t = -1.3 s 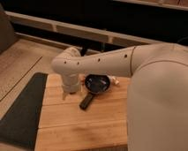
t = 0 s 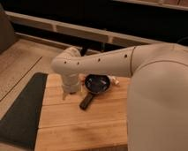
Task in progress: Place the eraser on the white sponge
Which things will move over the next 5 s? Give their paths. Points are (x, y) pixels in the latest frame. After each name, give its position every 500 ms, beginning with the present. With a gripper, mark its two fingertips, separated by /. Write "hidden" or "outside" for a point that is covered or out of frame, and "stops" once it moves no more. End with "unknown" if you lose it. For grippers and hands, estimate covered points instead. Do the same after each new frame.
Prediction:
black rectangular eraser: (87, 101) (87, 101) (87, 101) (87, 101) (87, 101) (87, 101) (87, 101) (87, 101) (87, 101) (83, 101) (74, 97)
robot's right gripper: (65, 100)/(84, 97) (65, 100)/(84, 97) (65, 99)/(84, 97) (68, 91)/(85, 93) (67, 90)/(85, 93) (70, 96)/(87, 100) (77, 98)/(92, 101) (76, 98)/(91, 102) (77, 101)/(90, 104) (81, 103)/(84, 103) (77, 99)/(78, 99)

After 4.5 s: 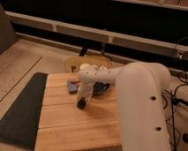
black rectangular eraser: (83, 101) (74, 97) (66, 94) (64, 90) (66, 90) (69, 91) (73, 91) (74, 91) (71, 86) stops
robot's right gripper: (81, 103)/(84, 103) (77, 99)/(78, 99) (64, 95)/(65, 95) (64, 91)/(66, 91) (65, 90)/(66, 90) (70, 92)/(71, 92) (74, 92)/(75, 92) (75, 92)/(76, 92) (72, 87)/(73, 87) (71, 86)/(73, 86) (67, 87)/(77, 85)

